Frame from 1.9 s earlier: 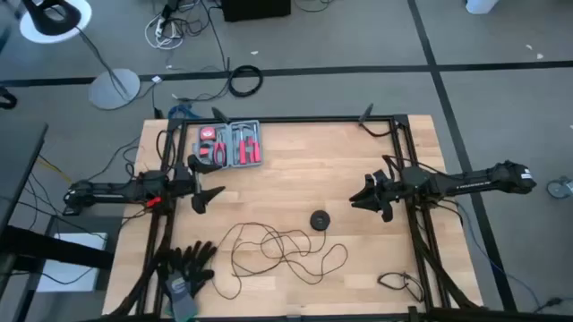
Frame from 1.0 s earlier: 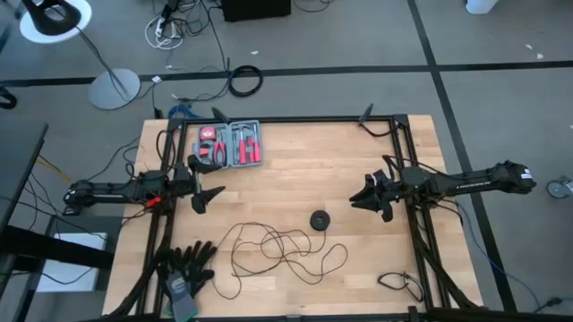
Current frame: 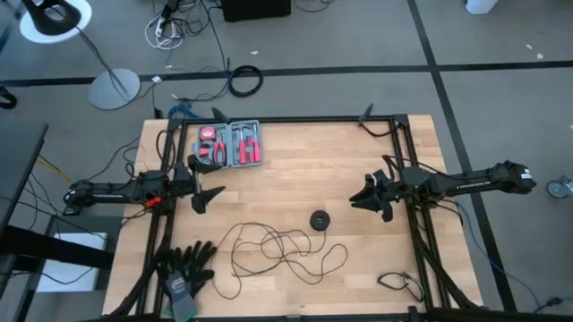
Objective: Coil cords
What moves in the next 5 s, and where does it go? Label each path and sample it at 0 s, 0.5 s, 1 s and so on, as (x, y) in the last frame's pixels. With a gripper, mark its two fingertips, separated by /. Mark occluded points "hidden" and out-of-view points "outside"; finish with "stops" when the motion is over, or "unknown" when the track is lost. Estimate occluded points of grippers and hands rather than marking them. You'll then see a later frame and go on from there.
robot's left gripper: (222, 168)/(225, 188) (222, 168)/(225, 188) (222, 168)/(225, 188) (222, 168)/(225, 188) (222, 168)/(225, 188) (222, 168)/(225, 188) (222, 168)/(225, 188) (222, 168)/(225, 188) (222, 168)/(225, 188) (217, 161)/(218, 180) (209, 153)/(209, 170)

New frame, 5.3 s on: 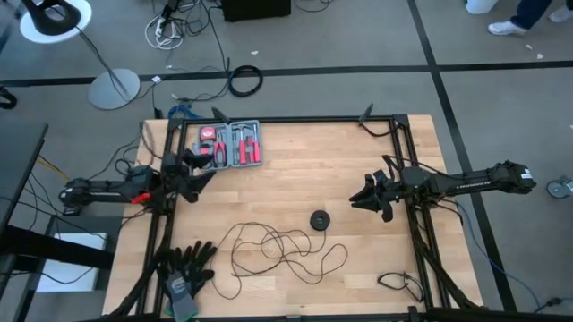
black cord spool: (320, 220) (320, 220) (320, 220) (320, 220) (320, 220) (320, 220) (322, 222) (324, 225) (313, 206) (303, 187) (278, 192)
robot's left gripper: (218, 158)/(219, 173) (252, 178)/(256, 187) (286, 196)/(291, 204) (307, 209)/(311, 216) (306, 210)/(311, 217) (311, 216)/(315, 220) (317, 214)/(321, 219) (321, 219)/(321, 219) (325, 216)/(325, 216) (299, 188)/(299, 188) (268, 197)/(268, 197)

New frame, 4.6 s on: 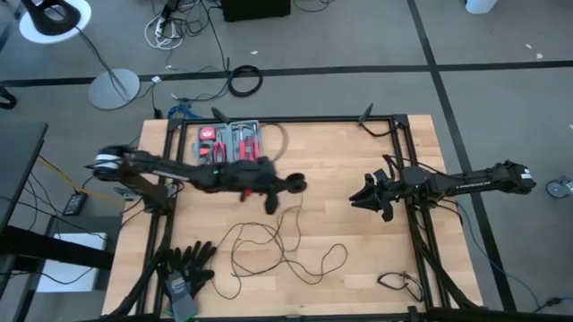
black cord spool: (295, 183) (273, 194) (280, 195) (282, 193) (283, 191) (283, 191) (284, 192) (288, 197) (292, 198) stops
robot's left gripper: (291, 186)/(291, 186) (267, 199)/(267, 199) (276, 201)/(276, 201) (277, 194)/(277, 194) (278, 197)/(278, 197) (278, 197)/(278, 197) (278, 195)/(278, 195) (284, 204)/(284, 204) (286, 204)/(286, 204) (288, 203)/(288, 203) (290, 201)/(290, 201)
robot's right gripper: (351, 204)/(349, 199) (351, 204)/(349, 199) (351, 204)/(349, 199) (351, 204)/(349, 199) (350, 196)/(349, 191) (347, 188)/(347, 184) (327, 205)/(327, 205) (308, 196)/(308, 193) (304, 205)/(304, 197) (303, 203)/(303, 198) (302, 201)/(302, 201)

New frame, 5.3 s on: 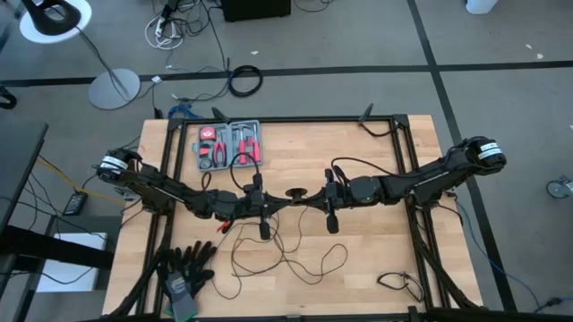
black cord spool: (296, 198) (297, 198) (298, 203) (300, 210) (302, 216) (305, 219) (303, 218) (293, 210) (284, 202) (275, 196) (270, 194)
robot's left gripper: (290, 201)/(291, 201) (290, 198)/(291, 204) (290, 207)/(290, 215) (287, 208)/(287, 215) (295, 208)/(295, 215) (300, 211)/(300, 217) (300, 214)/(300, 214) (286, 199)/(286, 199) (275, 193)/(275, 193) (275, 194)/(275, 194) (265, 193)/(265, 193)
robot's right gripper: (302, 202)/(302, 202) (303, 202)/(303, 202) (305, 212)/(305, 212) (307, 219)/(307, 219) (308, 222)/(308, 222) (309, 224)/(309, 224) (309, 224)/(309, 223) (308, 215)/(309, 207) (309, 214)/(310, 205) (309, 214)/(310, 205) (319, 224)/(320, 217)

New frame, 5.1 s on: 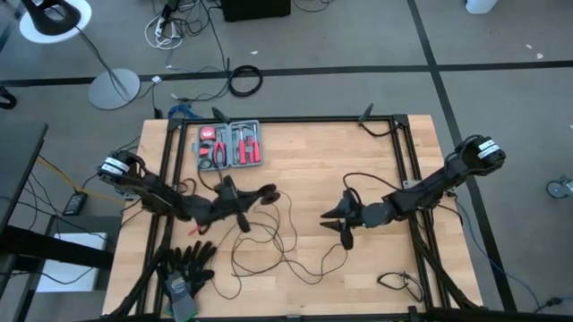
black cord spool: (269, 194) (271, 176) (271, 176) (272, 174) (275, 173) (282, 175) (283, 176) (279, 173) (276, 170) (279, 175) (280, 179)
robot's left gripper: (262, 192)/(262, 192) (265, 175)/(265, 175) (265, 175)/(265, 175) (265, 173)/(265, 173) (268, 172)/(268, 172) (278, 175)/(278, 175) (276, 174)/(276, 174) (271, 172)/(271, 172) (269, 170)/(269, 170) (272, 175)/(272, 175) (273, 178)/(273, 178)
robot's right gripper: (320, 221)/(321, 215) (301, 212)/(303, 207) (294, 213)/(294, 207) (292, 206)/(291, 203) (292, 206)/(290, 202) (288, 201)/(286, 199) (292, 200)/(292, 198) (289, 211)/(290, 209) (287, 212)/(288, 211) (276, 208)/(276, 208) (270, 197)/(270, 197)

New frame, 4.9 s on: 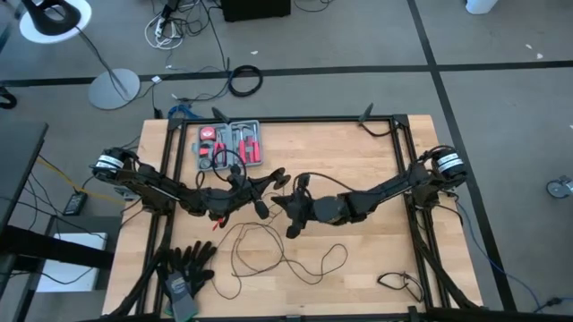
black cord spool: (279, 178) (284, 183) (286, 188) (288, 191) (288, 197) (287, 202) (282, 205) (280, 210) (280, 205) (279, 196) (278, 187)
robot's left gripper: (273, 177)/(273, 177) (277, 183)/(277, 183) (282, 187)/(282, 187) (282, 189)/(282, 189) (283, 194)/(283, 194) (282, 199)/(282, 199) (277, 204)/(277, 204) (275, 205)/(275, 205) (273, 205)/(273, 205) (275, 206)/(275, 206) (277, 195)/(277, 195)
robot's right gripper: (272, 198)/(272, 198) (264, 191)/(264, 191) (263, 179)/(263, 179) (268, 167)/(268, 167) (282, 168)/(282, 168) (279, 191)/(279, 191) (282, 210)/(282, 210) (288, 220)/(288, 220) (291, 215)/(291, 215) (300, 217)/(300, 217) (298, 221)/(297, 220)

